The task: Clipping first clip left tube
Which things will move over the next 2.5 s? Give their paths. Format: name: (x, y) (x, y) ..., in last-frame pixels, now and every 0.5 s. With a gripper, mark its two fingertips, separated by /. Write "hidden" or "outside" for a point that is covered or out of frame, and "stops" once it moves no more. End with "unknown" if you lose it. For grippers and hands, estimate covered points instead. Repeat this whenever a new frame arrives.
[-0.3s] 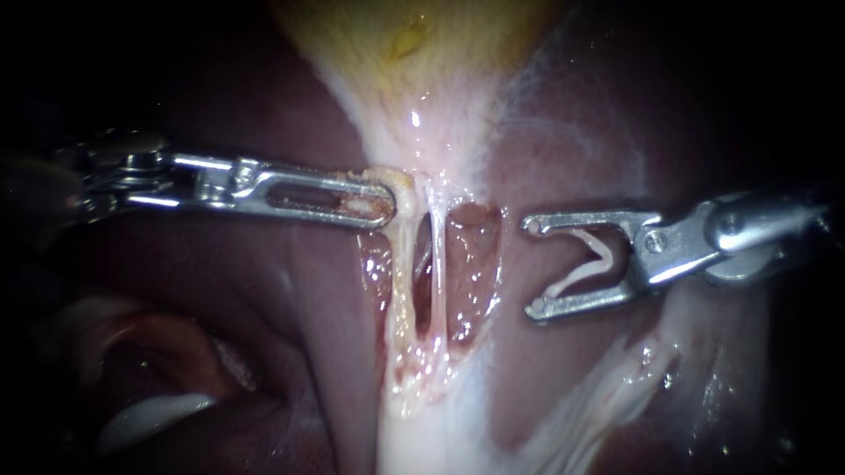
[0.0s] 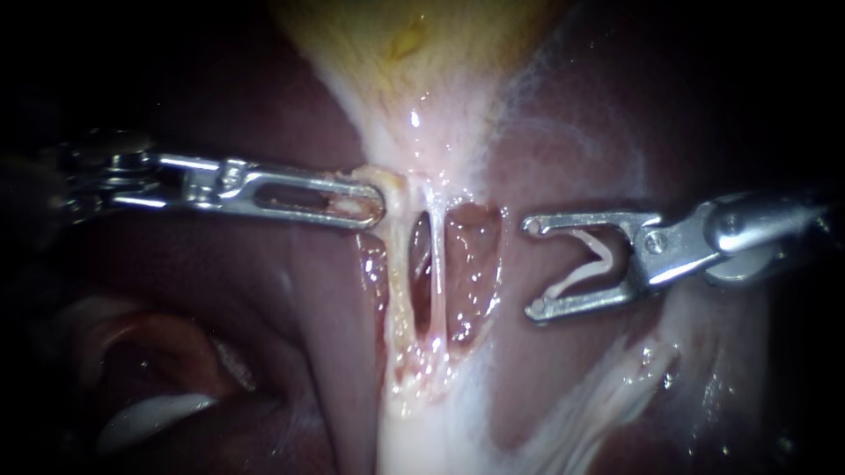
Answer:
white surgical clip: (578, 263) (550, 265) (522, 268) (465, 294) (411, 321) (371, 351)
yellowish tissue tube: (399, 269) (385, 268) (371, 267) (371, 267) (371, 268) (364, 270)
left gripper: (384, 207)/(382, 203) (364, 207)/(361, 203) (343, 207)/(341, 202) stops
right gripper: (523, 226)/(526, 313) (495, 228)/(497, 314) (467, 230)/(469, 315) (417, 261)/(412, 343) (383, 285)/(360, 360) (327, 319)/(321, 395)

